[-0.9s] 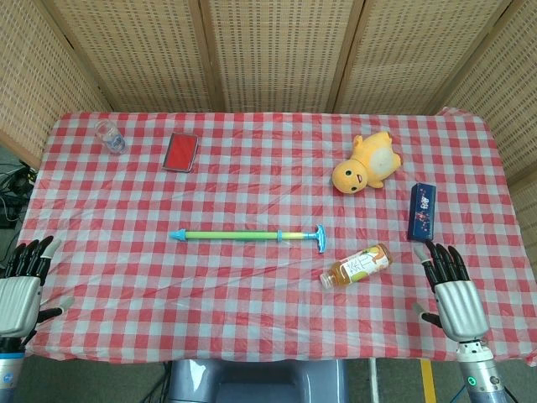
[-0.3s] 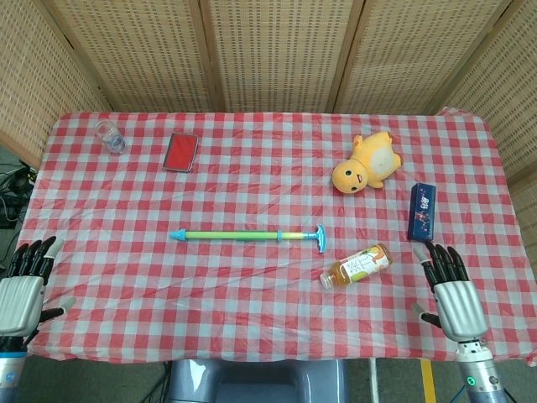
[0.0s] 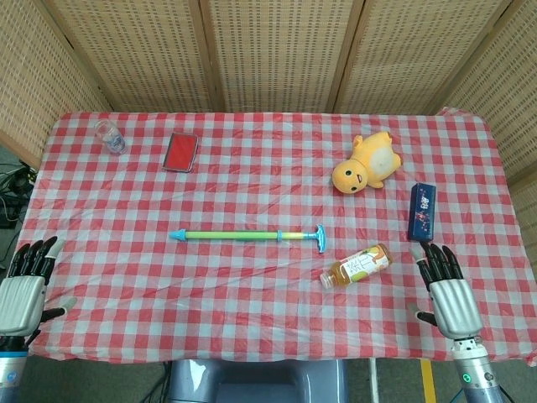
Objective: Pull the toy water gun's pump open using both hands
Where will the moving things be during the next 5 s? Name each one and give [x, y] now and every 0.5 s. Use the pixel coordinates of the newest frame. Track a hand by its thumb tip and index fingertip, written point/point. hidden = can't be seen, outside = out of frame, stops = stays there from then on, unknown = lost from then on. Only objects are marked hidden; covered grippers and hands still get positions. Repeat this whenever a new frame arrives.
green and blue toy water gun: [249, 236] [249, 236] [249, 236] [249, 236] [249, 233] [249, 233] [250, 235] [250, 234] [247, 226] [246, 222] [250, 221]
left robot hand: [76, 299]/[65, 240] [74, 296]/[61, 236] [73, 290]/[61, 233] [75, 287]/[63, 230] [71, 284]/[58, 227] [69, 283]/[56, 226] [69, 282]/[56, 225] [84, 269]/[74, 215] [114, 241]/[115, 197] [148, 230]/[154, 196] [173, 228]/[177, 201]
right robot hand: [409, 305]/[411, 248] [374, 270]/[369, 215] [324, 250]/[317, 218] [313, 251]/[306, 223] [309, 251]/[303, 226] [309, 250]/[303, 225] [312, 250]/[307, 227] [314, 245]/[308, 222] [316, 237]/[309, 214] [317, 233]/[311, 210] [320, 234]/[314, 212]

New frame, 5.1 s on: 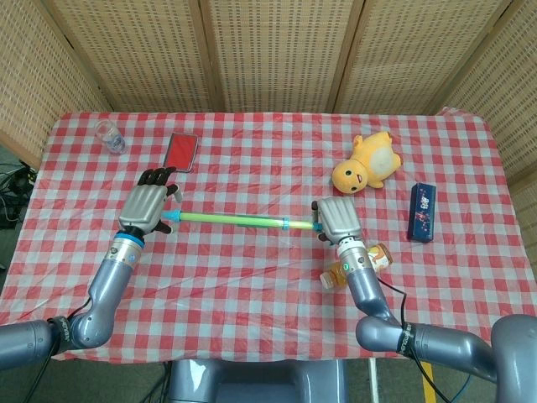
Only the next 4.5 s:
green and blue toy water gun: [251, 221] [254, 222] [258, 223] [259, 224] [256, 225] [255, 223] [258, 222] [264, 223] [269, 223] [268, 218]
left robot hand: [176, 228]/[180, 201] [185, 229]/[187, 208] [191, 228]/[193, 211] [191, 230]/[193, 213] [175, 234]/[177, 217] [153, 235]/[154, 218] [143, 237]/[144, 220] [142, 241]/[145, 208] [135, 252]/[139, 196] [124, 259]/[126, 203]
right robot hand: [321, 234]/[315, 212] [324, 235]/[319, 213] [327, 238]/[321, 216] [331, 238]/[325, 216] [342, 234]/[338, 212] [363, 226]/[361, 206] [381, 221]/[382, 201] [387, 226]/[389, 191] [390, 240]/[391, 184] [394, 250]/[392, 192]

